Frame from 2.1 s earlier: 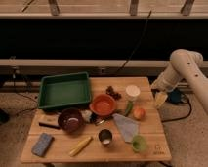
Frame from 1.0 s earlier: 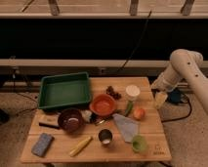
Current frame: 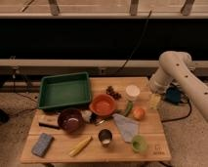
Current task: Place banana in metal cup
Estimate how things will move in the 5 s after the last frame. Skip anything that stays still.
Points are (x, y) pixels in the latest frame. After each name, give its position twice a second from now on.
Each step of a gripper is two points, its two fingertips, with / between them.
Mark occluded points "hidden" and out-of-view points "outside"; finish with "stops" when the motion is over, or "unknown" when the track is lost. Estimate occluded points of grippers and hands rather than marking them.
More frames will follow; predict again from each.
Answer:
robot's right gripper: (144, 94)/(149, 113) (135, 96)/(141, 116) (122, 101)/(129, 121) (108, 106)/(117, 129) (108, 106)/(117, 129) (108, 106)/(116, 128) (89, 106)/(97, 128) (76, 114)/(86, 135) (77, 124)/(87, 146) (77, 128)/(87, 151) (80, 130)/(88, 154)

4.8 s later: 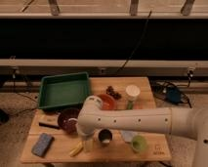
yellow banana: (81, 147) (81, 147) (81, 147) (81, 147) (81, 147) (81, 147) (80, 146) (80, 141) (80, 135) (85, 133) (91, 135)
robot's right gripper: (78, 130)/(88, 153) (81, 130)/(89, 154) (83, 131)/(91, 155) (82, 132)/(90, 155) (81, 130)/(90, 152) (80, 132)/(89, 154) (81, 138)/(85, 149) (85, 140)/(86, 141) (87, 134)/(87, 136) (90, 129)/(90, 130) (98, 131)/(99, 133)

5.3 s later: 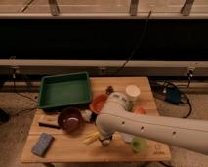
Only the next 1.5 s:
yellow banana: (95, 137) (98, 137) (102, 137) (104, 137)
robot's right gripper: (100, 133)/(102, 137) (102, 127)/(111, 147) (104, 123)/(114, 147) (104, 116)/(114, 140)

